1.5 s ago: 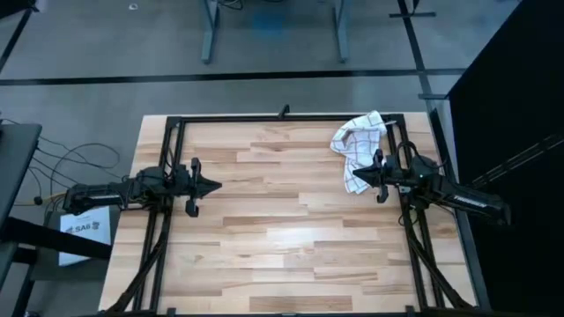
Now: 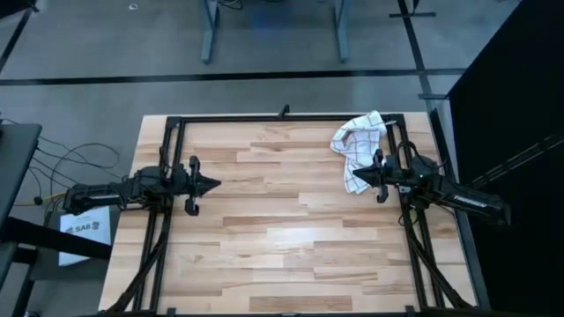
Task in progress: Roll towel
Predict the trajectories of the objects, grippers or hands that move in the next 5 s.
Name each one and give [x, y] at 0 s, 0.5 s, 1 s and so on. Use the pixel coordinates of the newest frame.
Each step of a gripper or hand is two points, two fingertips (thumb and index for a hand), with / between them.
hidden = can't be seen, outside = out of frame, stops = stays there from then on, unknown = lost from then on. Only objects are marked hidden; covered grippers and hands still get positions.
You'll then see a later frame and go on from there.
white checkered towel: [360, 150] [360, 150] [360, 150] [360, 150] [360, 150] [360, 150] [360, 150] [358, 152] [346, 166] [323, 198] [310, 199]
left gripper: [221, 181]/[221, 184] [260, 153]/[262, 161] [305, 138]/[307, 148] [335, 135]/[336, 147] [341, 135]/[343, 147] [340, 137]/[343, 147] [341, 139]/[342, 146] [337, 145]/[338, 148] [321, 161]/[322, 164] [297, 183]/[297, 186] [287, 187]/[287, 193]
right gripper: [352, 172]/[352, 173] [352, 172]/[352, 173] [352, 172]/[352, 173] [352, 171]/[352, 173] [352, 171]/[352, 173] [352, 171]/[352, 173] [352, 171]/[352, 173] [352, 171]/[352, 173] [351, 173]/[351, 175] [349, 182]/[349, 185] [337, 190]/[338, 193]

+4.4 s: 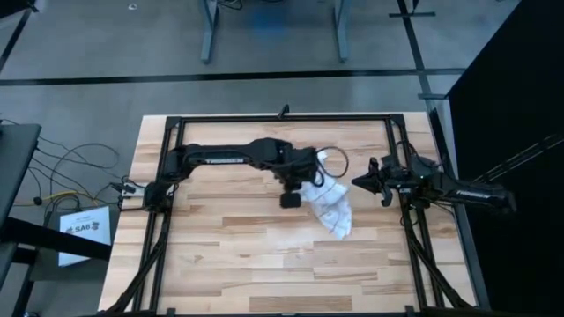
white checkered towel: [325, 197] [313, 199] [308, 198] [308, 198] [308, 196] [311, 182] [308, 203] [311, 220] stops
left gripper: [299, 182]/[299, 185] [289, 186]/[289, 192] [270, 163]/[271, 177] [250, 164]/[253, 177] [248, 165]/[249, 178] [251, 163]/[252, 176] [252, 159]/[255, 173] [265, 165]/[266, 178] [299, 190]/[299, 203] [299, 197]/[303, 205] [299, 192]/[301, 196]
right gripper: [351, 180]/[351, 183] [340, 189]/[340, 191] [348, 188]/[344, 198] [337, 194]/[332, 203] [325, 194]/[324, 196] [319, 180]/[318, 182] [316, 235]/[315, 238] [311, 207]/[312, 217] [345, 192]/[345, 203] [355, 188]/[352, 199] [354, 188]/[350, 199]

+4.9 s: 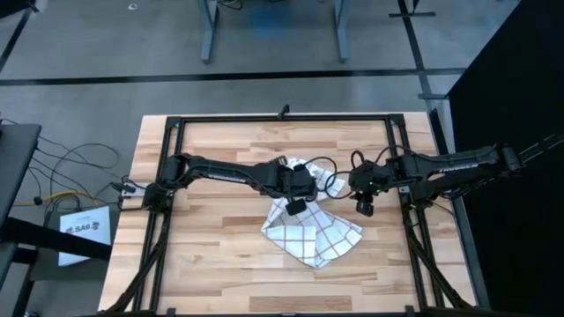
white checkered towel: [310, 217] [310, 217] [310, 217] [310, 217] [314, 215] [307, 212] [301, 210] [296, 208] stops
left gripper: [299, 193]/[300, 195] [299, 188]/[303, 197] [296, 184]/[302, 195] [299, 195]/[300, 198] [290, 180]/[292, 183] [275, 177]/[276, 179] [255, 183]/[258, 187] [252, 171]/[259, 179] [275, 196]/[275, 208] [282, 208]/[278, 221] [282, 211]/[279, 220]
right gripper: [355, 188]/[352, 199] [348, 188]/[345, 198] [351, 188]/[348, 198] [351, 188]/[348, 199] [348, 188]/[345, 199] [318, 190]/[317, 201] [317, 183]/[315, 191] [320, 182]/[319, 187] [326, 178]/[324, 182] [328, 180]/[325, 184] [324, 188]/[321, 192]

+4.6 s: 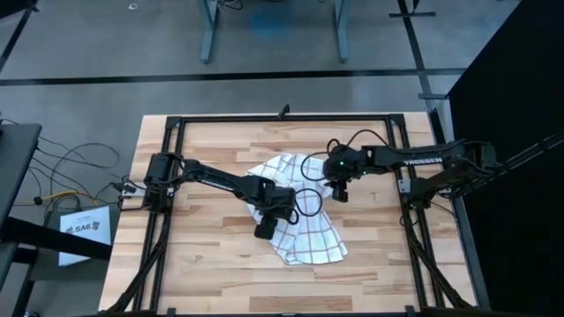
left gripper: [282, 210]/[278, 222] [282, 212]/[279, 220] [282, 214]/[281, 218] [269, 232]/[268, 234] [259, 258]/[258, 261] [265, 226]/[265, 237] [274, 184]/[277, 191] [275, 177]/[275, 181] [268, 160]/[268, 164] [261, 144]/[262, 147] [273, 175]/[274, 184]
right gripper: [328, 180]/[325, 185] [323, 189]/[320, 194] [317, 198]/[315, 203] [316, 200]/[314, 204] [316, 197]/[314, 200] [315, 196]/[313, 199] [315, 197]/[313, 201] [318, 204]/[317, 208] [319, 210]/[318, 214] [321, 217]/[320, 220] [320, 178]/[319, 181]

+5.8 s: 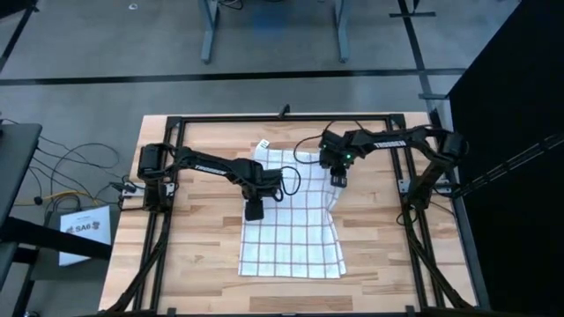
white checkered towel: [292, 214] [292, 214] [292, 215] [291, 214] [290, 214] [290, 214] [291, 213] [294, 209] [296, 206] [298, 203] [298, 201]
left gripper: [264, 195]/[264, 198] [271, 181]/[272, 185] [276, 171]/[277, 174] [273, 170]/[274, 173] [269, 169]/[270, 173] [269, 164]/[270, 168] [267, 167]/[268, 171] [259, 185]/[261, 188] [252, 203]/[254, 206] [247, 211]/[249, 214] [247, 205]/[248, 208]
right gripper: [324, 165]/[323, 168] [325, 193]/[324, 196] [326, 215]/[325, 218] [327, 214]/[326, 217] [329, 212]/[328, 216] [323, 232]/[322, 236] [320, 240]/[319, 243] [326, 221]/[325, 225] [333, 202]/[332, 206] [337, 195]/[336, 199] [339, 205]/[338, 209]

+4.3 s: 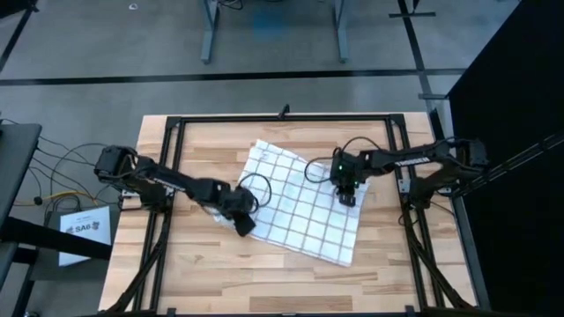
left gripper: [248, 214]/[249, 217] [247, 208]/[249, 210] [246, 201]/[248, 204] [246, 209]/[248, 211] [249, 213]/[250, 217] [247, 165]/[249, 171] [253, 151]/[247, 158] [259, 149]/[246, 157] [259, 148]/[247, 157] [260, 148]/[247, 157] [260, 153]/[247, 159]
right gripper: [337, 191]/[336, 195] [338, 201]/[337, 205] [339, 211]/[339, 215] [342, 210]/[341, 213] [341, 204]/[340, 207] [328, 189]/[327, 197] [326, 176]/[324, 185] [327, 166]/[324, 175] stops
passerby's hand: outside outside outside outside outside outside outside [457, 7]/[460, 9] [428, 42]/[430, 48] [368, 58]/[372, 63] [286, 70]/[290, 75]

